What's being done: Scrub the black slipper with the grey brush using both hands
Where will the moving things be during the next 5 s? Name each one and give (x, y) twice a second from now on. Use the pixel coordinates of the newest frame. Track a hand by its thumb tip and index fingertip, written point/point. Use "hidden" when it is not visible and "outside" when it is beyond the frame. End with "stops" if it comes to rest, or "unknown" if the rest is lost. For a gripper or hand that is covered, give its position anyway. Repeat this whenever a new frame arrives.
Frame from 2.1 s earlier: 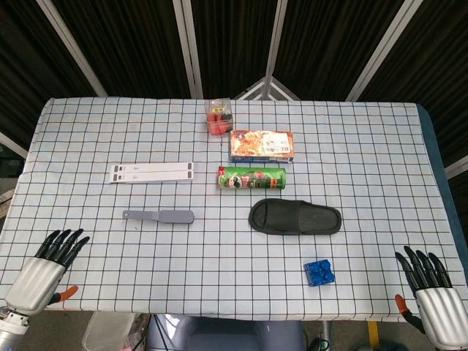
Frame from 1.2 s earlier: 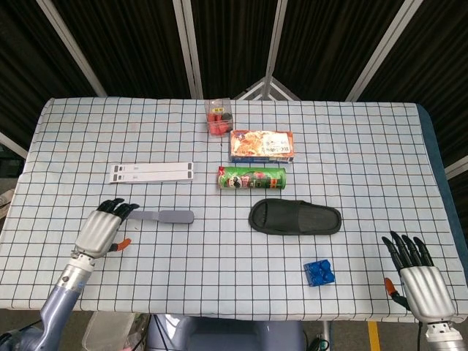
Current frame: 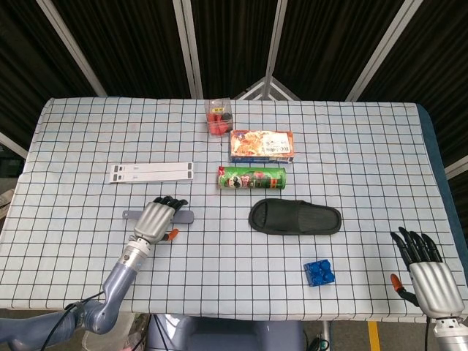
grey brush: (159, 216) (159, 216) (159, 218) (159, 219) (159, 222) (167, 209) (196, 205) (219, 201) (230, 200) (245, 207) (257, 210)
left hand: (177, 230)/(187, 203) (176, 229)/(186, 204) (178, 227)/(186, 207) (178, 227)/(186, 207) (180, 226)/(185, 210) (188, 214)/(192, 197) (217, 209)/(221, 193) (240, 206)/(245, 190) (250, 206)/(255, 190) (265, 213)/(271, 197) (277, 216)/(283, 201)
right hand: (393, 275)/(391, 233) (395, 274)/(394, 233) (395, 275)/(394, 233) (395, 275)/(394, 233) (396, 275)/(395, 233) (385, 270)/(381, 229) (334, 257)/(314, 228) (305, 253)/(282, 230) (293, 250)/(270, 228) (290, 252)/(267, 230) (286, 255)/(263, 233)

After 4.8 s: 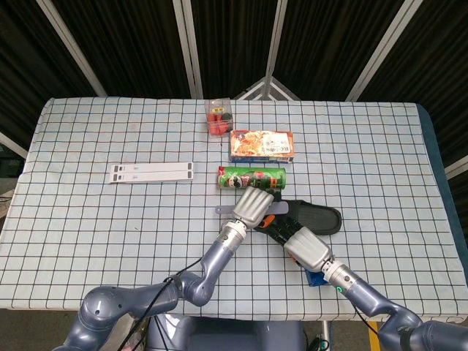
grey brush: (253, 208) (262, 212) (255, 213) (255, 212) (264, 212) (259, 213) (258, 214) (259, 213) (253, 214) (251, 216) (203, 214)
black slipper: (295, 217) (301, 222) (302, 223) (303, 223) (303, 223) (303, 223) (303, 223) stops
left hand: (273, 215)/(279, 200) (282, 219)/(288, 203) (276, 220)/(282, 203) (276, 219)/(283, 202) (284, 219)/(291, 203) (279, 220)/(286, 204) (278, 222)/(286, 205) (278, 221)/(286, 205) (273, 223)/(282, 206) (270, 225)/(275, 206) (222, 223)/(231, 206)
right hand: (287, 253)/(263, 231) (284, 257)/(263, 237) (285, 257)/(263, 236) (286, 257)/(264, 236) (287, 258)/(265, 238) (287, 259)/(265, 238) (288, 258)/(266, 238) (291, 258)/(268, 237) (292, 256)/(269, 235) (295, 251)/(274, 227) (322, 241)/(305, 216)

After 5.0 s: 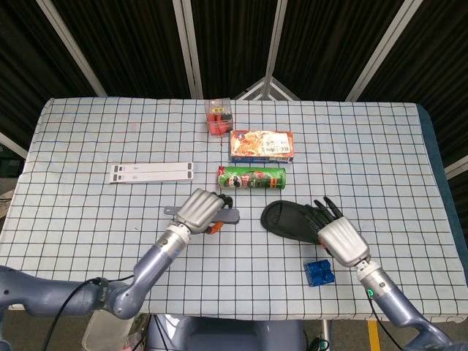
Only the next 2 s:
grey brush: (203, 214) (145, 224) (121, 229) (133, 228) (134, 229)
left hand: (222, 223)/(231, 206) (163, 235)/(173, 219) (140, 238)/(149, 222) (154, 249)/(169, 204) (87, 271)/(95, 222)
right hand: (322, 241)/(305, 216) (369, 238)/(358, 208) (366, 243)/(356, 212) (372, 243)/(362, 212) (399, 259)/(400, 220)

